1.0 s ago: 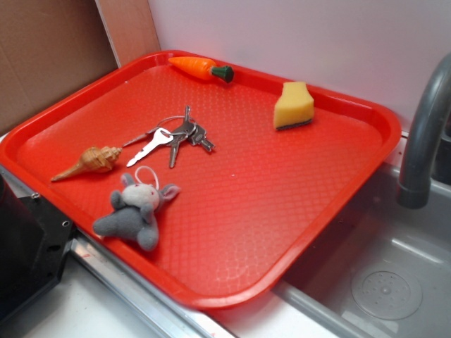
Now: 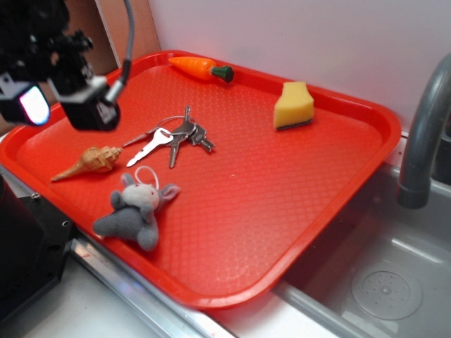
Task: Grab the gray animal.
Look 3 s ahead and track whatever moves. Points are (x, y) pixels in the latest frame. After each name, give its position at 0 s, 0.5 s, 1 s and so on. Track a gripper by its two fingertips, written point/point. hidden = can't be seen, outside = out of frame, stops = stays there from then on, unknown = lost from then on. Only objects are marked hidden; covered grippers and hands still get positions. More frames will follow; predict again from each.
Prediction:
gray plush animal: (135, 213) (135, 213) (128, 216) (120, 211) (100, 162) (72, 62) (60, 19)
robot's right gripper: (49, 121)/(103, 123) (91, 174)/(140, 172) (128, 213)/(177, 216) (136, 219)/(179, 220) (118, 184)/(153, 184) (93, 65)/(125, 60) (79, 7)/(109, 8)

